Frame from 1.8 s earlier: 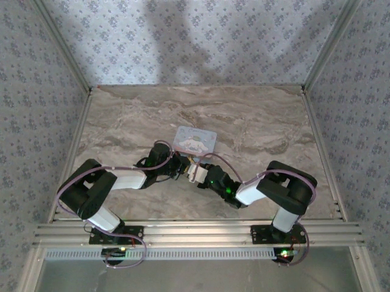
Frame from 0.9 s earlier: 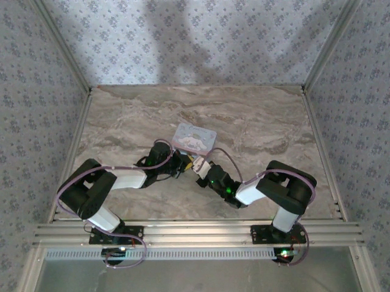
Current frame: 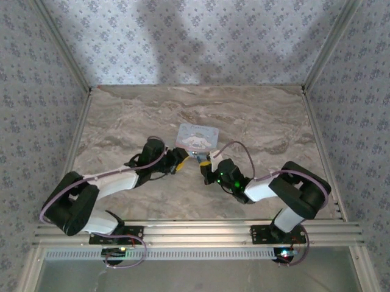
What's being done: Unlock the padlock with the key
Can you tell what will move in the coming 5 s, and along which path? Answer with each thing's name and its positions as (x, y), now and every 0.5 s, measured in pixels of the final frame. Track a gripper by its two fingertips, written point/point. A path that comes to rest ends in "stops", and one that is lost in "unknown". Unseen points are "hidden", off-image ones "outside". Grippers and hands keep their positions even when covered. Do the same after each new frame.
small silver key: (202, 163) (203, 166) (204, 168) (201, 168) (199, 171) stops
robot's left gripper: (183, 163)/(188, 155) (167, 153)/(177, 142) (170, 145)/(184, 137) (170, 146)/(184, 139) (168, 149)/(182, 142) (167, 153)/(181, 145) stops
robot's right gripper: (201, 164)/(201, 164) (204, 168)/(204, 168) (203, 169)/(203, 169) (204, 170)/(206, 170) (205, 167)/(212, 168) (202, 155)/(209, 155) (207, 153)/(215, 153) (217, 158)/(228, 157) (209, 163)/(217, 162) (199, 160)/(206, 159) (199, 159)/(203, 159)

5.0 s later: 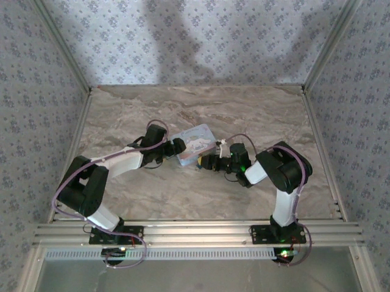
small blue padlock: (199, 165) (200, 165) (199, 165) (200, 164) (202, 162) (204, 159) (213, 159) (222, 159) (223, 174) (223, 189) (222, 192)
small silver key: (197, 170) (197, 170) (196, 169) (197, 169) (199, 167) (203, 164) (212, 164) (221, 163) (220, 175) (220, 186) (217, 189)
robot's left gripper: (168, 155)/(183, 148) (168, 155)/(183, 148) (168, 155)/(183, 148) (168, 155)/(183, 148) (169, 156)/(183, 148) (169, 156)/(183, 148) (166, 160)/(183, 152) (158, 150)/(176, 144) (152, 157)/(171, 154) stops
robot's right gripper: (199, 159)/(203, 159) (200, 160)/(202, 160) (201, 160)/(201, 160) (203, 159)/(203, 159) (205, 157)/(205, 158) (208, 155)/(208, 155) (218, 154)/(218, 154) (226, 155)/(226, 155) (226, 184)/(226, 184) (224, 190)/(225, 190) (220, 183)/(224, 183)

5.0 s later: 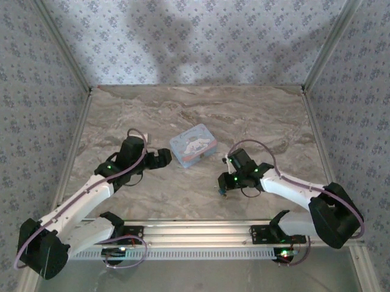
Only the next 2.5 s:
robot's left gripper: (149, 158)/(168, 154) (127, 140)/(149, 136) (108, 142)/(131, 138) (109, 144)/(131, 141) (111, 143)/(133, 141) (109, 139)/(130, 137)
robot's right gripper: (220, 183)/(224, 183) (236, 155)/(247, 155) (266, 151)/(287, 156) (267, 147)/(289, 152) (261, 143)/(282, 145) (261, 135)/(281, 137)

